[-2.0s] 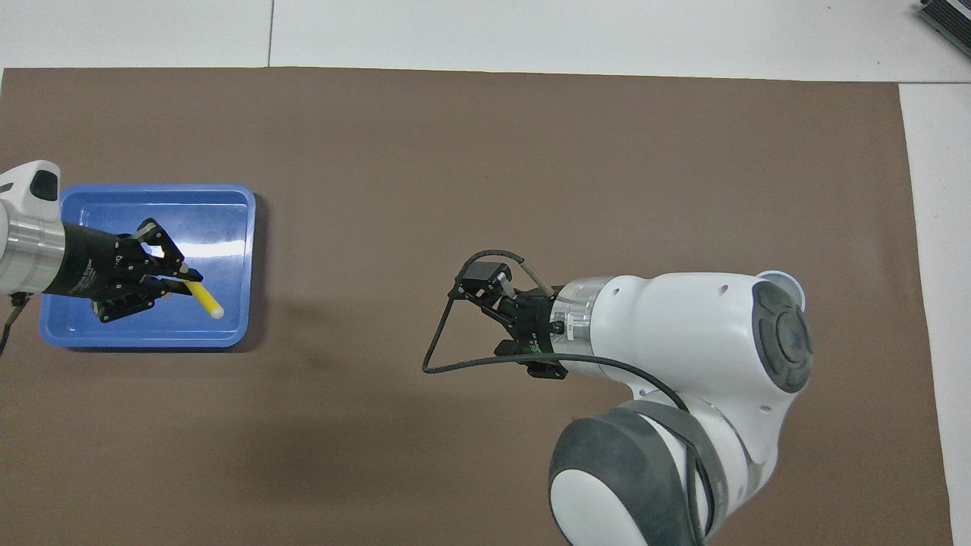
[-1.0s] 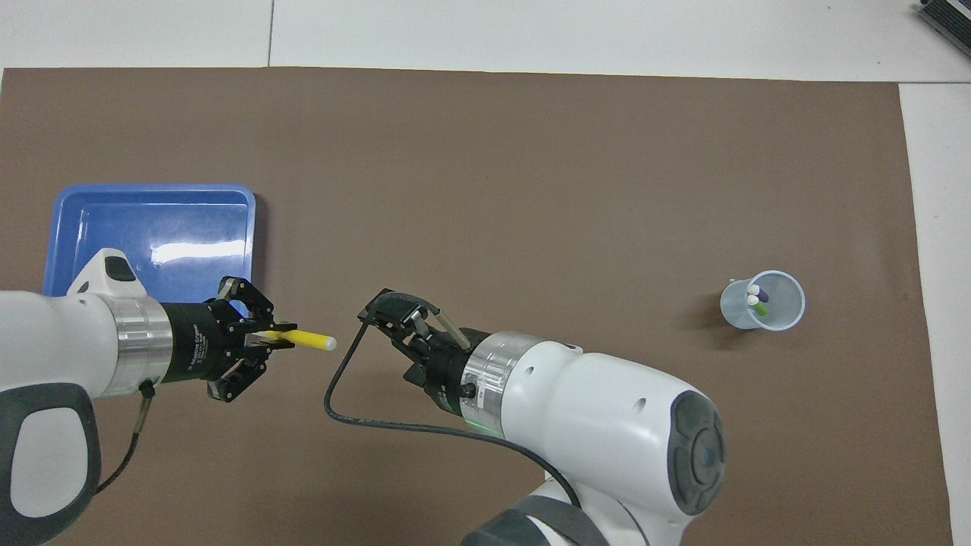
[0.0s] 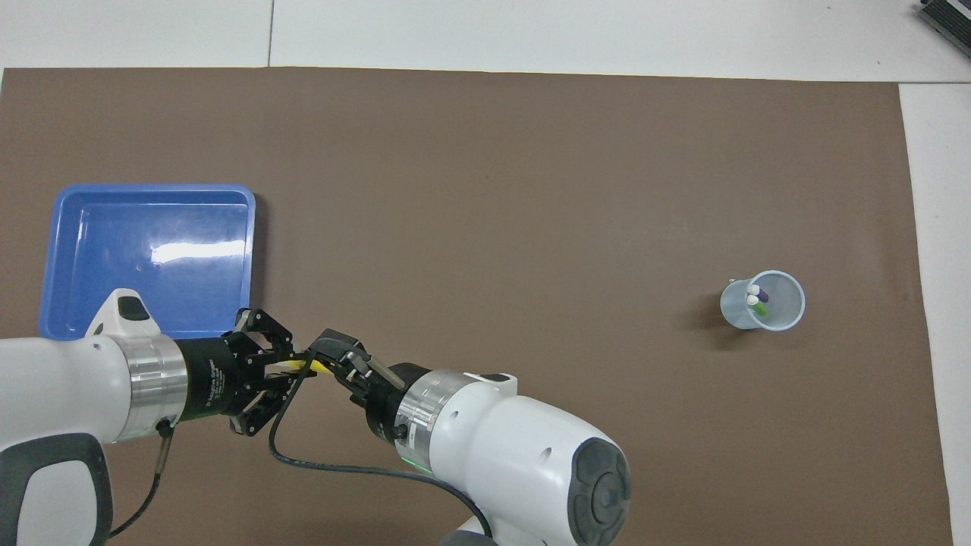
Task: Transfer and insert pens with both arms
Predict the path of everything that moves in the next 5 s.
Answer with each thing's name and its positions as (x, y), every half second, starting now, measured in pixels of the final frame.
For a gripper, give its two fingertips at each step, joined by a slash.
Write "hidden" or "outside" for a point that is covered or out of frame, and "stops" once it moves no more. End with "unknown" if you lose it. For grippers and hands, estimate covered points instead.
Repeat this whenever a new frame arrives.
yellow pen: (317, 367) (317, 367) (319, 371) (319, 369) (332, 364) (381, 357) (487, 356) (617, 363) hidden (786, 278) (778, 291)
robot's left gripper: (311, 354)/(310, 367) (311, 356)/(311, 369) (310, 358)/(310, 371) (309, 357)/(308, 370) (315, 350)/(312, 391) (317, 344)/(301, 416) (272, 375)/(227, 428) (200, 390)/(136, 416) (93, 380)/(20, 395) (63, 348)/outside (77, 317)/outside
robot's right gripper: (355, 392)/(314, 349) (338, 378)/(323, 363) (340, 375)/(326, 360) (337, 371)/(328, 361) (339, 365)/(330, 356) (391, 353)/(380, 347) (501, 343)/(489, 342) (655, 347)/(644, 353) (762, 308)/(757, 320) (783, 262)/(782, 275) (779, 282)/(777, 294)

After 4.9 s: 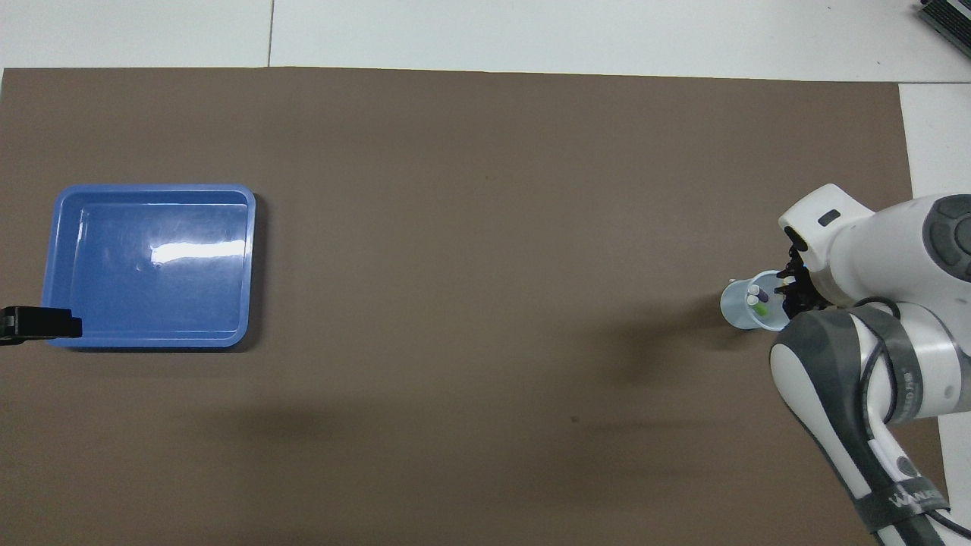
yellow pen: (780, 290) (768, 301) (763, 305) stops
robot's left gripper: (74, 323)/outside (82, 290)/(1, 296) (53, 265)/outside (40, 247)/outside (53, 248)/outside (88, 244)/(7, 247) (92, 248)/(12, 251) (93, 256)/(12, 258) (109, 256)/(28, 256) (105, 253)/(24, 253) (97, 249)/(15, 250)
robot's right gripper: (781, 280)/(779, 292) (776, 284)/(771, 309) (802, 269)/(775, 326) (823, 283)/(770, 329) (817, 296)/(756, 332) (815, 294)/(752, 328) (814, 287)/(751, 318) (814, 291)/(751, 322) (831, 291)/(767, 319) stops

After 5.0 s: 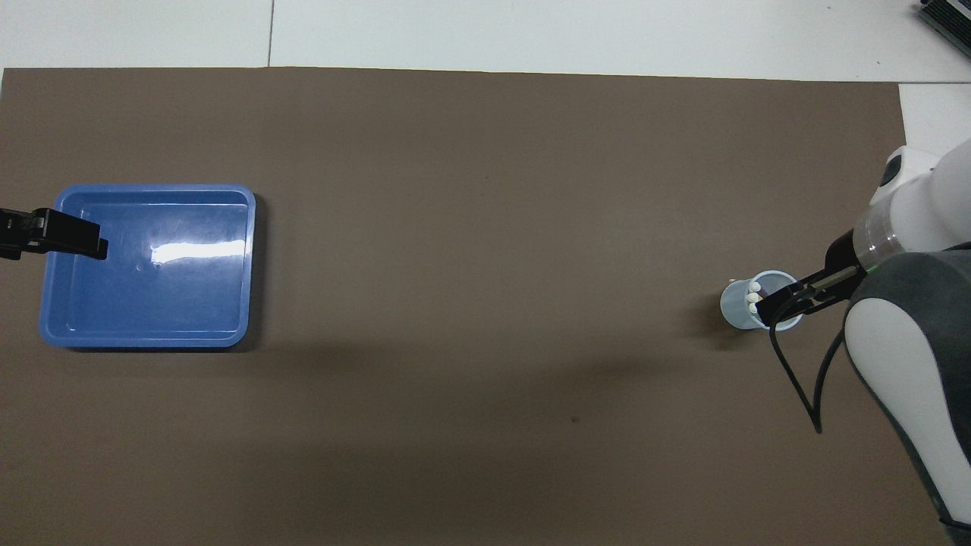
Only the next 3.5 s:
robot's right gripper: (832, 292)/(766, 316) (833, 286)/(764, 308) (830, 259)/(759, 275) (836, 249)/(762, 262) (847, 258)/(771, 271) stops

